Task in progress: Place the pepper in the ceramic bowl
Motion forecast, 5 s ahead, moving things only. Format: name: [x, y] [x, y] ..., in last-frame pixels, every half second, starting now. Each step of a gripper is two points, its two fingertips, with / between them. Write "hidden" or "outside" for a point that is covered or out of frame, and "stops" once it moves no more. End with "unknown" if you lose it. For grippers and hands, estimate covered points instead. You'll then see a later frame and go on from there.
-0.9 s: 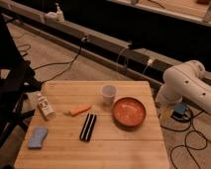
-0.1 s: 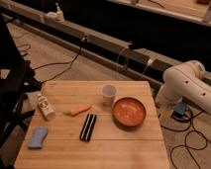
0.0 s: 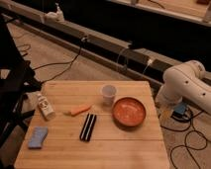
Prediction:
orange pepper: [79, 110] [79, 110] [79, 110] [79, 110] [79, 110] [79, 110] [79, 110] [79, 110] [79, 110] [79, 110] [77, 103]
robot's right gripper: [164, 120]/[159, 100] [164, 120]/[159, 100] [164, 120]/[159, 100] [149, 108]/[143, 90] [111, 109]/[106, 90] [110, 109]/[104, 91] [89, 106]/[83, 89] [77, 112]/[71, 97] [75, 113]/[70, 99] [80, 115]/[78, 103] [76, 105]/[75, 102]

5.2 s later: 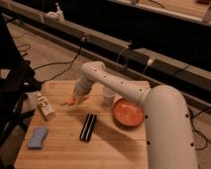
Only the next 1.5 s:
orange pepper: [76, 101] [95, 92] [122, 96] [126, 101]
robot's right gripper: [76, 101]/[76, 99] [96, 93]/[95, 91] [124, 96]/[123, 94] [126, 108]/[124, 96]

